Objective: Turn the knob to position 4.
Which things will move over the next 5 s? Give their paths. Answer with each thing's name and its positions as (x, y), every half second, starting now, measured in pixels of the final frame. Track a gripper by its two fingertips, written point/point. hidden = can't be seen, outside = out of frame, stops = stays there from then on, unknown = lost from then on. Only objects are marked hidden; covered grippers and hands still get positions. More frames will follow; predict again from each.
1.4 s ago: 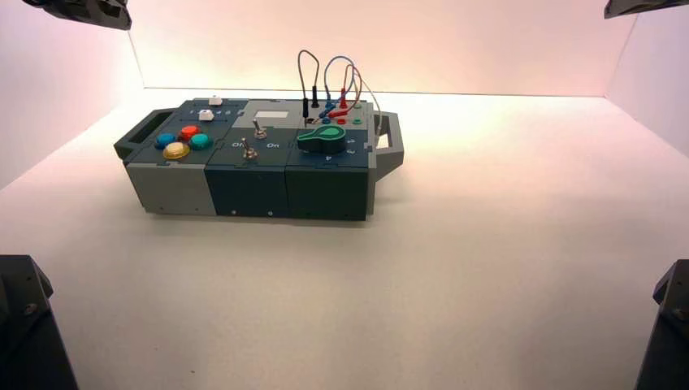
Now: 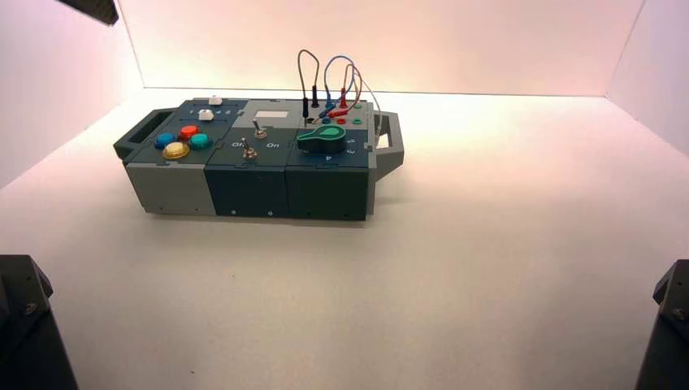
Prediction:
left gripper: (112, 25)/(117, 18) (133, 40)/(140, 34) (149, 51)/(157, 44) (158, 55)/(166, 48) (166, 59)/(173, 51) (167, 59)/(174, 52) (167, 61)/(174, 53) stops
right gripper: outside outside (429, 39)/(423, 35) (372, 68)/(367, 64) (323, 91)/(319, 89) (310, 113)/(305, 111) (307, 130)/(303, 128) (308, 134)/(304, 132) (309, 138)/(305, 136) (312, 140)/(308, 137) (315, 141)/(310, 139)

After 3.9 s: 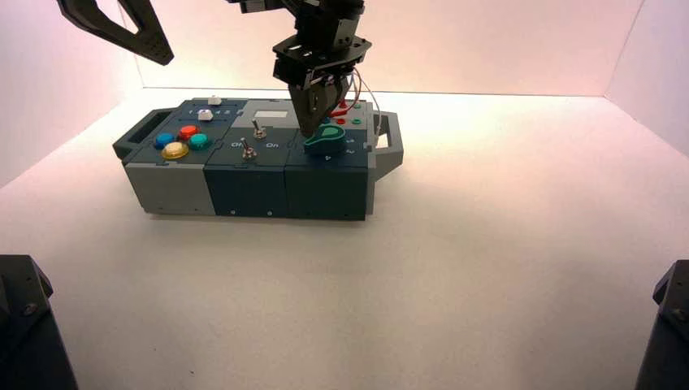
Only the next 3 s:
right gripper: (309, 138)/(305, 136) (311, 139)/(307, 137) (314, 141)/(310, 139) (317, 142)/(312, 140) (343, 129)/(338, 126) (370, 115)/(365, 112) (397, 101)/(391, 98)

